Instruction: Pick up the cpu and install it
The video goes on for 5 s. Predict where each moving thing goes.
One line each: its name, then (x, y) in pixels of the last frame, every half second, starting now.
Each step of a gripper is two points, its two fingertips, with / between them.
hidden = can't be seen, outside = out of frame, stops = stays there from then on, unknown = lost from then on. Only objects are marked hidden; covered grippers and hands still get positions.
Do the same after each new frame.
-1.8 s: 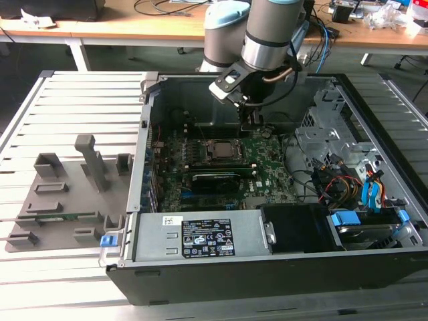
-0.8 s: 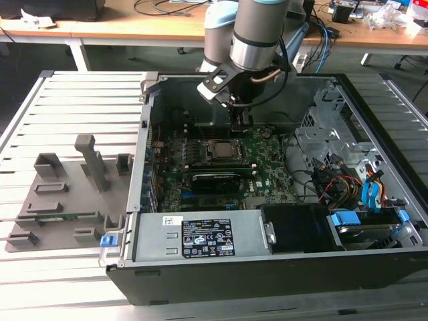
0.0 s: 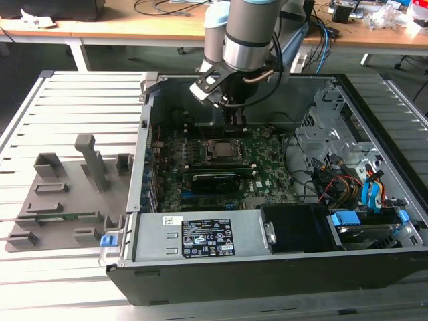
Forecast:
gripper: (226, 140)/(226, 140) (222, 141)/(222, 141) (219, 146)/(219, 146) (214, 154)/(214, 154) (218, 154)/(218, 154) (224, 152)/(224, 152) (224, 149)/(224, 149) (224, 148)/(224, 148) (225, 147)/(225, 147) (225, 145)/(225, 144) (225, 141)/(225, 141)

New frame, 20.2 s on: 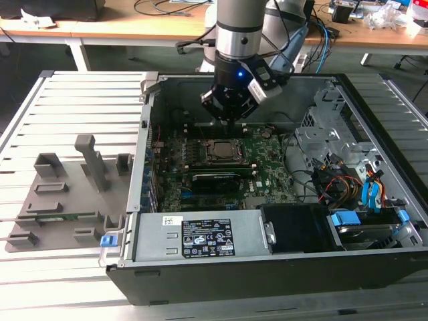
metal CPU socket lever: (201, 132) (201, 132) (201, 132) (201, 132) (203, 131) (204, 131) (206, 131) (208, 130) (216, 133) (219, 134) (219, 134)
gripper: (229, 136)/(229, 137) (218, 135)/(218, 135) (211, 135)/(211, 135) (197, 133)/(196, 133) (191, 131)/(191, 131) (191, 128)/(191, 128) (199, 128)/(199, 128) (204, 128)/(204, 128) (210, 128)/(210, 128) stops

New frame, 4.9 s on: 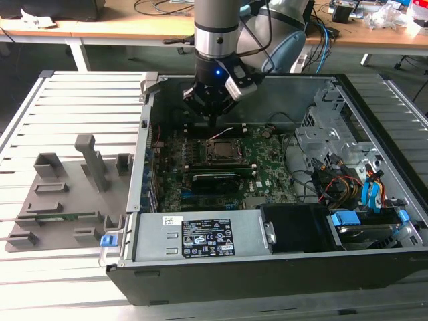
gripper: (211, 131)/(211, 131) (213, 132)/(212, 132) (213, 134)/(213, 134) (214, 135)/(214, 135) (218, 136)/(217, 137) (224, 138)/(223, 138) (226, 139)/(225, 139) (227, 140)/(227, 140) (228, 141)/(228, 141) stops

